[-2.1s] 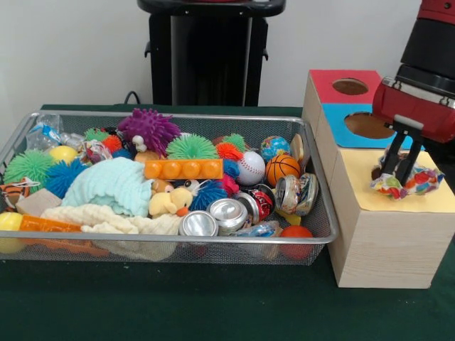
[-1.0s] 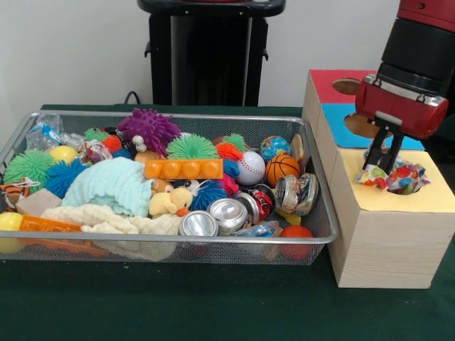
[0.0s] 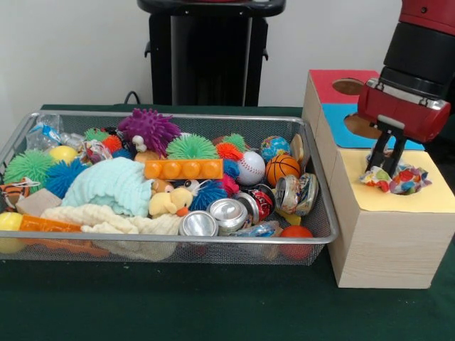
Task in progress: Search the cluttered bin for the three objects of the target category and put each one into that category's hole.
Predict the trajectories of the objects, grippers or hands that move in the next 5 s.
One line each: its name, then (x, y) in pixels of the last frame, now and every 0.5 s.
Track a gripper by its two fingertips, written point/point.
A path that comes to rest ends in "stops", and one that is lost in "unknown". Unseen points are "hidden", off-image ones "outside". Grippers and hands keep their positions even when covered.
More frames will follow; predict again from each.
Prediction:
crumpled colorful paper: (395, 176) (405, 185) hidden hidden hidden hidden hidden hidden hidden hidden hidden
gripper: (371, 175)/(371, 175) (382, 198)/(382, 198) (375, 216)/(375, 216) (385, 215)/(385, 215) (396, 219)/(376, 210) (396, 219)/(376, 210) (396, 219)/(376, 210) (395, 218)/(375, 209) (396, 213)/(375, 205) (397, 207)/(374, 198) (396, 209)/(373, 200)

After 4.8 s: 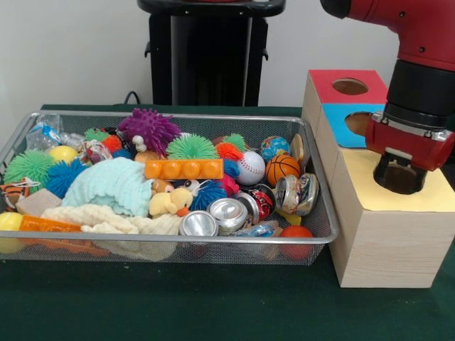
gripper: (396, 208)/(374, 199) (379, 208)/(378, 208) (376, 208)/(376, 208) (387, 177)/(387, 177) (400, 125)/(400, 125) (378, 100)/(378, 100) (297, 92)/(297, 92) (234, 87)/(234, 87) (208, 88)/(208, 88) (171, 87)/(171, 87) (141, 89)/(141, 89)

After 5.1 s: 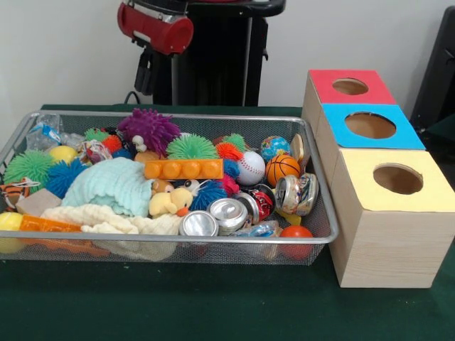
gripper: (138, 90)/(138, 90) (134, 105)/(134, 105) (127, 114)/(127, 114) (124, 117)/(124, 117) (114, 121)/(114, 121) (101, 126)/(101, 126) (106, 136)/(100, 133) (125, 143)/(103, 136) (127, 145)/(105, 138) (94, 145)/(74, 138) (81, 149)/(61, 142)

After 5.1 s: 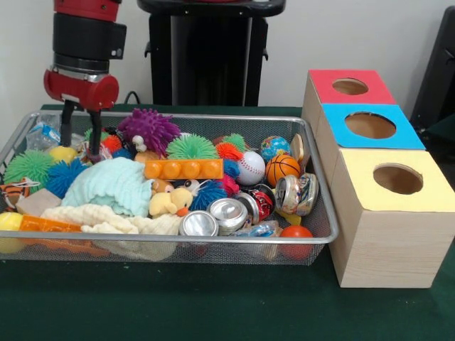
gripper: (86, 152)/(65, 146) (124, 175)/(102, 171) (71, 147)/(53, 142) (39, 124)/(24, 119) (86, 133)/(67, 129) (105, 136)/(87, 133) (118, 142)/(100, 140) (124, 147)/(105, 146) (104, 145)/(87, 143) (108, 146)/(90, 144) (138, 162)/(117, 161)

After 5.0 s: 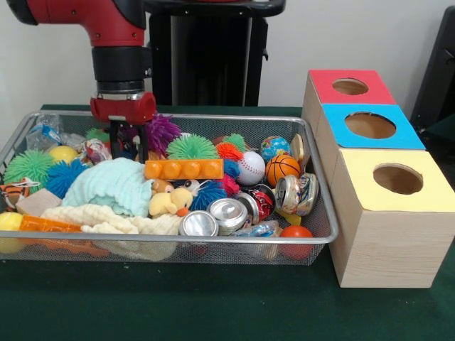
crumpled colorful paper: (95, 152) (92, 154) (87, 156) (84, 156) (82, 156) (80, 157) (77, 156) (69, 152) (65, 149) (65, 148) (70, 149)
gripper: (138, 163)/(118, 161) (131, 170)/(111, 169) (122, 170)/(103, 169) (120, 171)/(100, 169) (116, 171)/(97, 169) (110, 172)/(92, 171) (107, 170)/(90, 169) (98, 162)/(81, 161) (84, 155)/(68, 153) (80, 154)/(65, 152) (93, 158)/(83, 157)

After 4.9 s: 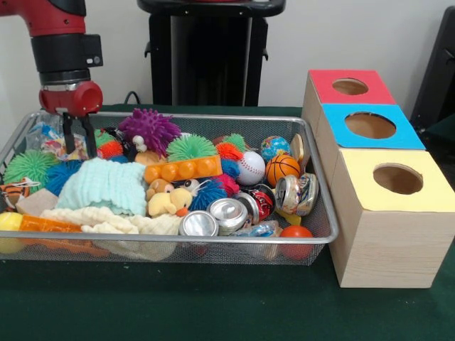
crumpled colorful paper: (68, 149) (78, 151) (86, 148) (87, 125) (89, 96) (112, 83) (159, 69) (209, 48) (256, 32) (301, 21) (349, 19)
gripper: (87, 156)/(71, 155) (96, 159)/(96, 159) (103, 156)/(103, 156) (94, 118)/(94, 118) (89, 76)/(89, 76) (112, 65)/(112, 65) (162, 53)/(162, 53) (218, 23)/(218, 23) (268, 6)/(268, 6) outside outside

